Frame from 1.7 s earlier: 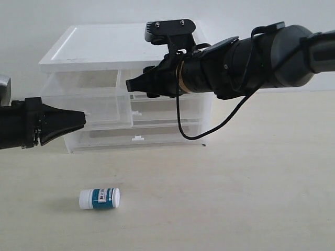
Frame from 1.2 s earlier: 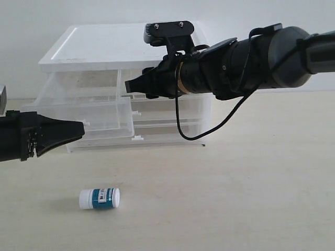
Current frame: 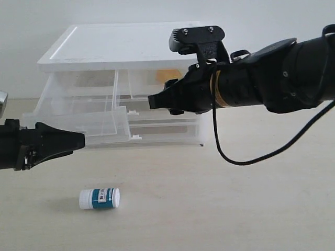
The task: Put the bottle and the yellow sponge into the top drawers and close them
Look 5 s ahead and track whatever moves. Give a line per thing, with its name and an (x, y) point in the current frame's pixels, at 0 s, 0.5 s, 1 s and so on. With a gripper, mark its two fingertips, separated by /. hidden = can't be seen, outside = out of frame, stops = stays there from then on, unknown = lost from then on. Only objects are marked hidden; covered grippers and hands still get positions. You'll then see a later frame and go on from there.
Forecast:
white bottle with teal label: (99, 199) (99, 199) (99, 199) (99, 199) (98, 200) (95, 204) (91, 208) (88, 210) (92, 218) (104, 229) (108, 233)
robot's left gripper: (74, 148)/(84, 142) (58, 166)/(68, 160) (55, 162)/(65, 157) (54, 164)/(65, 159) (54, 164)/(65, 159) (54, 164)/(65, 159) (54, 164)/(65, 159) (54, 164)/(65, 159) (45, 167)/(57, 161) (41, 169)/(53, 163) (41, 169)/(53, 162)
robot's right gripper: (159, 101)/(180, 96) (148, 149)/(167, 141) (123, 220)/(139, 203) (100, 205)/(116, 187) (94, 203)/(108, 185) (90, 210)/(103, 192) (87, 218)/(100, 202) (88, 216)/(99, 203) (95, 218)/(105, 205) (91, 203)/(98, 194) (98, 236)/(111, 212)

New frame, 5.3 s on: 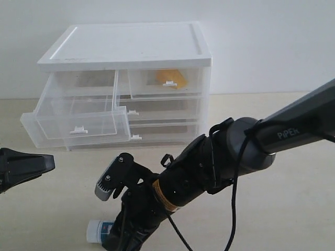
white bottle with teal label: (108, 232) (107, 230) (83, 185) (64, 98) (57, 56) (65, 81) (73, 106) (78, 121) (78, 121) (78, 109) hidden
small clear plastic drawer: (79, 111) (79, 111) (79, 111) (79, 111) (79, 111) (79, 111) (79, 111) (79, 111) (79, 111) (80, 101) (84, 93)
robot's left gripper: (41, 169)/(53, 162) (41, 169)/(53, 162) (41, 169)/(53, 162) (41, 169)/(53, 162) (41, 169)/(53, 162) (41, 169)/(53, 162) (45, 164)/(54, 159) (85, 173)/(98, 175) (73, 138)/(97, 141) (73, 113)/(101, 114) (72, 88)/(101, 89)
robot's right gripper: (104, 248)/(117, 224) (106, 244)/(116, 227) (81, 202)/(94, 186) (62, 130)/(79, 117) (55, 65)/(74, 60) (68, 91)/(86, 86) (64, 56)/(93, 54) (162, 77)/(183, 76) (162, 77)/(183, 76) (158, 80)/(178, 78) (156, 81)/(176, 80)

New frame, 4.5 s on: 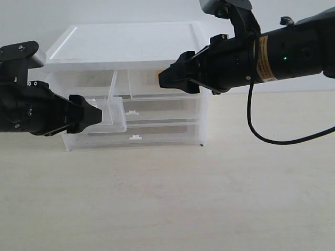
white bottle with teal label: (78, 109) hidden hidden hidden (85, 81) stops
small clear plastic drawer: (80, 101) (84, 93) (88, 84) (90, 81) stops
robot's left gripper: (73, 113)/(101, 114) (72, 88)/(101, 89) (81, 74)/(108, 75) (96, 74)/(115, 75) (78, 79)/(80, 79) outside outside outside outside outside outside
robot's right gripper: (158, 80)/(178, 78) (156, 81)/(176, 80) (156, 85)/(176, 83) (165, 99)/(185, 96) (192, 107)/(194, 107) (253, 71)/(253, 71) (292, 100)/(292, 100) (291, 107)/(291, 107) (290, 110)/(290, 110) (288, 114)/(288, 114) (288, 114)/(288, 114)

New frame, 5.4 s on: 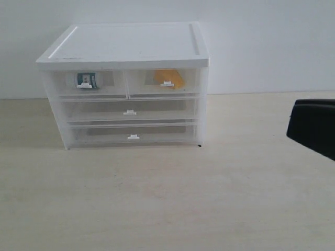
robot's right gripper: (288, 114)/(288, 114) (288, 114)/(288, 114) (290, 109)/(290, 109) outside outside outside outside outside outside outside outside

